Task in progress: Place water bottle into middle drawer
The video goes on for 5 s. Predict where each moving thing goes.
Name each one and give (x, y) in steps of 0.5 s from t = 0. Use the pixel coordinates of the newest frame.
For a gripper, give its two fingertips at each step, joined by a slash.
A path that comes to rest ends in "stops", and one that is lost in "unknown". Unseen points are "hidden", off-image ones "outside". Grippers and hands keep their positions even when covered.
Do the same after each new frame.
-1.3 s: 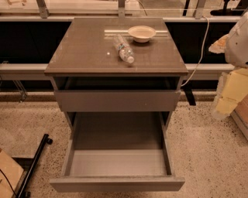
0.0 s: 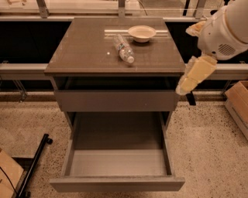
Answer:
clear plastic water bottle: (124, 48) (124, 48) (124, 48) (124, 48) (124, 48) (123, 48) (123, 48) (122, 48) (124, 46) (125, 48) (119, 69)
robot gripper with yellow fingers: (181, 92)/(179, 87) (173, 84)/(172, 80) (165, 76)/(164, 72) (149, 69)/(148, 65) (132, 62)/(133, 57) (121, 58)/(123, 52) (121, 58)/(125, 50) (122, 59)/(128, 49) (126, 58)/(133, 47) (131, 61)/(137, 45) (130, 81)/(132, 61)

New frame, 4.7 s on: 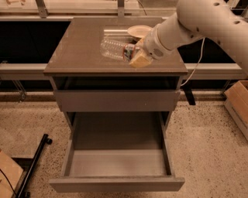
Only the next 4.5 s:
clear plastic water bottle: (124, 51) (116, 78) (112, 104) (110, 107) (107, 122) (102, 144) (98, 166) (99, 163) (102, 157) (106, 151)
robot gripper with yellow fingers: (132, 64)/(137, 46) (129, 89)/(129, 69) (126, 113)/(124, 93) (124, 115)/(122, 95) (120, 130)/(118, 110) (115, 151)/(113, 132) (109, 172)/(108, 154) (110, 171)/(109, 153) (112, 166)/(111, 149) (116, 159)/(115, 143)

